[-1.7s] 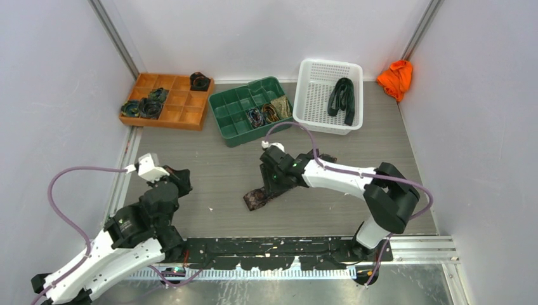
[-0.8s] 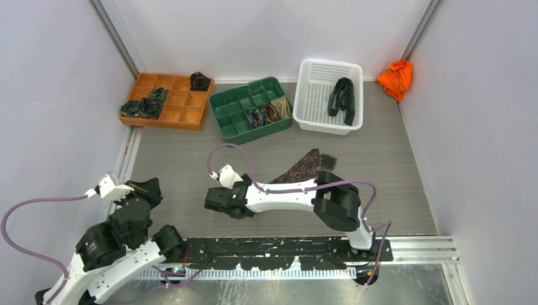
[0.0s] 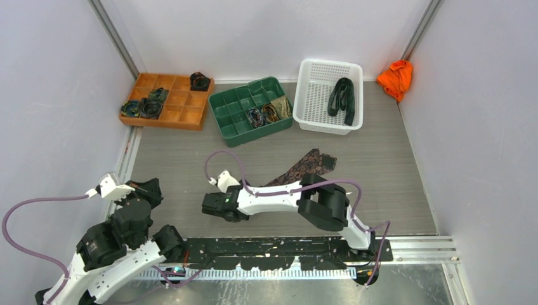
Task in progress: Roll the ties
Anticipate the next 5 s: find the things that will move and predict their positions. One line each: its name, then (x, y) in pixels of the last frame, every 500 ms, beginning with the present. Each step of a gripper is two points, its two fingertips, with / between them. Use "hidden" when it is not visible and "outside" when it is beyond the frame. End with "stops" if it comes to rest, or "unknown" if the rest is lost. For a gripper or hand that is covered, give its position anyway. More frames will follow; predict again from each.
brown patterned tie: (291, 179) (296, 177) (285, 182) (277, 187) (277, 187) (277, 187) (280, 186) (283, 185) (283, 185) (287, 184) (289, 184)
robot's left gripper: (155, 179)/(156, 178) (155, 178)/(156, 177) (171, 169)/(173, 168) (189, 162)/(190, 162) (196, 161)/(197, 160) (198, 161)/(199, 160) (200, 162)/(201, 162) (179, 169)/(180, 168) (164, 175)/(165, 174) stops
robot's right gripper: (250, 205)/(260, 195) (260, 196)/(265, 192) (242, 204)/(247, 201) (241, 206)/(246, 206) (249, 200)/(253, 201) (252, 199)/(260, 200) (263, 197)/(274, 196) (264, 187)/(278, 183) (249, 206)/(262, 194) (263, 198)/(274, 189) (265, 193)/(271, 190)

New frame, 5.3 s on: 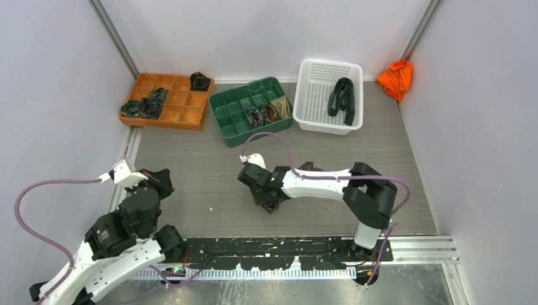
brown patterned tie: (288, 185) (279, 191) (275, 194) stops
robot's left gripper: (166, 169)/(167, 169) (182, 165)/(183, 164) (209, 168)/(210, 167) (240, 166)/(241, 166) (250, 179)/(251, 179) (250, 186)/(251, 186) (228, 173)/(229, 173) (164, 164)/(165, 164) (149, 177)/(150, 176) (150, 178)/(151, 177) (156, 173)/(157, 172)
robot's right gripper: (258, 198)/(262, 196) (244, 201)/(257, 196) (251, 191)/(261, 187) (266, 224)/(266, 224) (259, 223)/(259, 223) (248, 210)/(248, 210) (258, 209)/(259, 209) (232, 203)/(247, 194) (234, 205)/(249, 192) (243, 209)/(254, 200) (247, 202)/(256, 198)

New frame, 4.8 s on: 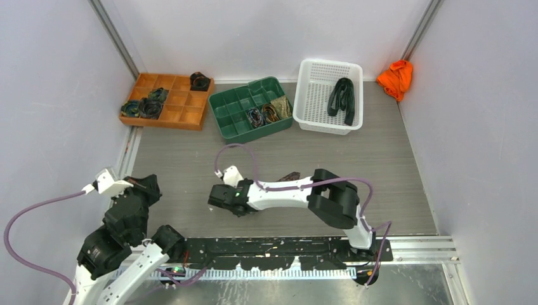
brown patterned tie: (271, 192) (273, 194) (261, 197) (257, 199) (260, 198) (261, 197) (261, 197) (255, 194) (249, 190) stops
robot's left gripper: (152, 175)/(153, 174) (167, 167)/(168, 166) (186, 158)/(187, 157) (196, 162)/(197, 161) (197, 163)/(198, 162) (200, 170)/(201, 169) (206, 184)/(207, 183) (216, 192)/(217, 192) (209, 192)/(211, 191) (168, 183)/(169, 182) (158, 188)/(159, 188)
robot's right gripper: (245, 206)/(255, 200) (240, 200)/(249, 197) (229, 208)/(234, 208) (234, 206)/(247, 206) (248, 201)/(265, 198) (265, 196)/(283, 191) (281, 199)/(283, 199) (277, 203)/(277, 203) (273, 191)/(275, 190) (239, 208)/(253, 194) (233, 218)/(244, 199)

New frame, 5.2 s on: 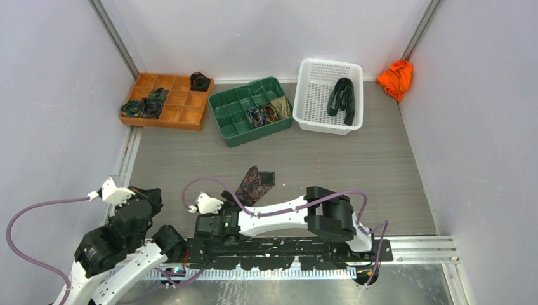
brown patterned tie: (249, 190) (249, 190) (256, 184) (250, 185) (238, 191) (241, 191) (241, 189) (241, 189) (239, 190) (232, 190) (231, 190)
robot's left gripper: (157, 189)/(158, 188) (158, 189)/(159, 188) (161, 187)/(162, 186) (179, 172)/(180, 171) (199, 163)/(201, 163) (202, 168)/(203, 168) (205, 171)/(206, 171) (214, 175)/(215, 174) (228, 171)/(229, 171) (224, 177)/(225, 176) (218, 181)/(219, 180)
robot's right gripper: (233, 219)/(244, 201) (236, 211)/(248, 195) (242, 200)/(252, 191) (233, 198)/(241, 195) (228, 195)/(235, 198) (231, 193)/(244, 192) (243, 185)/(261, 181) (264, 198)/(270, 196) (249, 200)/(251, 200) (243, 196)/(248, 194) (248, 193)/(253, 193)

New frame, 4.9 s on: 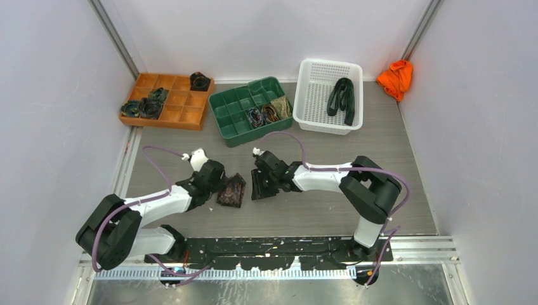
robot's left gripper: (218, 181)/(219, 180) (220, 180)/(221, 180) (209, 200)/(210, 199) (219, 200)/(220, 200) (225, 200)/(226, 199) (207, 208)/(208, 208) (224, 183)/(225, 182) (225, 195)/(226, 194) (221, 200)/(222, 200) (216, 202)/(217, 201) (215, 203)/(216, 203)
robot's right gripper: (253, 198)/(258, 197) (243, 182)/(246, 181) (253, 198)/(256, 198) (245, 199)/(248, 199) (240, 209)/(242, 208) (251, 200)/(261, 196) (254, 193)/(269, 192) (245, 194)/(259, 194) (240, 193)/(256, 194) (230, 198)/(243, 200) (225, 200)/(237, 201)

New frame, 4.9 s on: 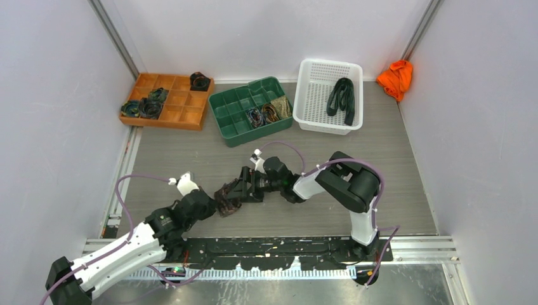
brown patterned tie: (229, 198) (228, 200) (227, 200) (224, 201) (222, 201) (221, 201) (221, 199) (218, 200) (214, 206) (220, 199) (219, 197)
robot's left gripper: (215, 203)/(216, 202) (215, 203)/(216, 203) (214, 203)/(215, 203) (214, 204)/(215, 204) (200, 199)/(201, 198) (207, 185)/(208, 185) (216, 182)/(217, 182) (217, 184)/(218, 183) (215, 188)/(216, 188) (213, 190)/(214, 190) (210, 190)/(211, 190)
robot's right gripper: (227, 198)/(239, 201) (220, 205)/(234, 203) (218, 206)/(233, 203) (223, 206)/(229, 205) (223, 207)/(229, 206) (219, 207)/(229, 205) (217, 207)/(229, 203) (215, 208)/(226, 203) (212, 211)/(223, 207) (217, 197)/(228, 197) (216, 194)/(228, 194)

